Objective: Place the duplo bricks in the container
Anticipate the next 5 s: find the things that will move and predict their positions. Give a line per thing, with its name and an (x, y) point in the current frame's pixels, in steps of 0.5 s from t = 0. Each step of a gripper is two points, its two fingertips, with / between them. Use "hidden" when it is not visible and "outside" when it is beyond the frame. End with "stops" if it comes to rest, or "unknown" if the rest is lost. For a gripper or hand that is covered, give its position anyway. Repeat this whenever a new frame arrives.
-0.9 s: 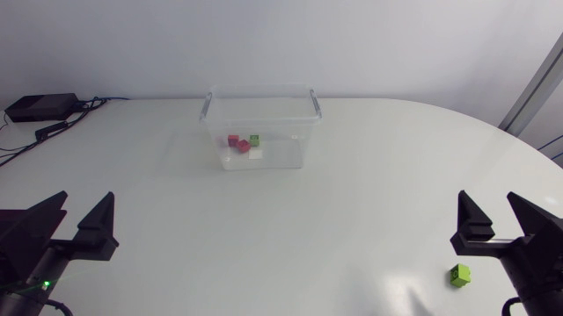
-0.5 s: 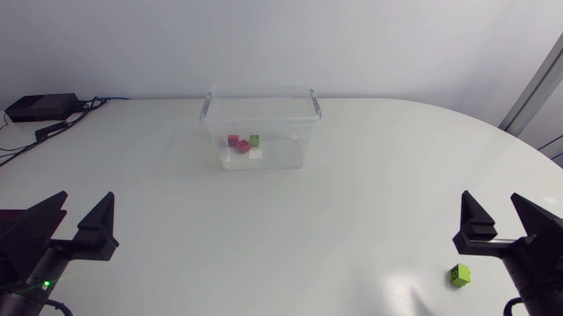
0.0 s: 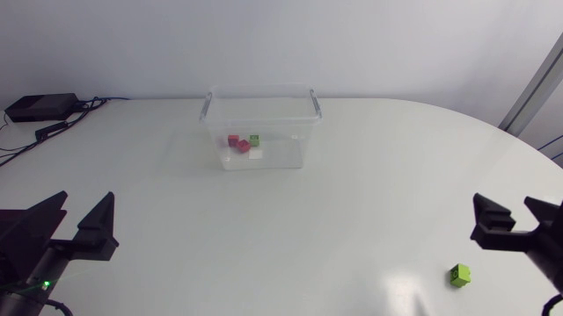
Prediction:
green duplo brick: (460, 276) (460, 276) (460, 276) (460, 276) (458, 276) (437, 236) (405, 170) (348, 100) (275, 134) (260, 140) (260, 140)
robot's right gripper: (468, 199)/(522, 203) (459, 224)/(508, 235) (437, 263)/(479, 279) (430, 278)/(471, 295) (447, 273)/(459, 277) (441, 270)/(451, 273) (397, 163)/(407, 164) (332, 72)/(344, 74) (373, 61)/(412, 66) (387, 127)/(429, 127) (410, 171)/(456, 164)

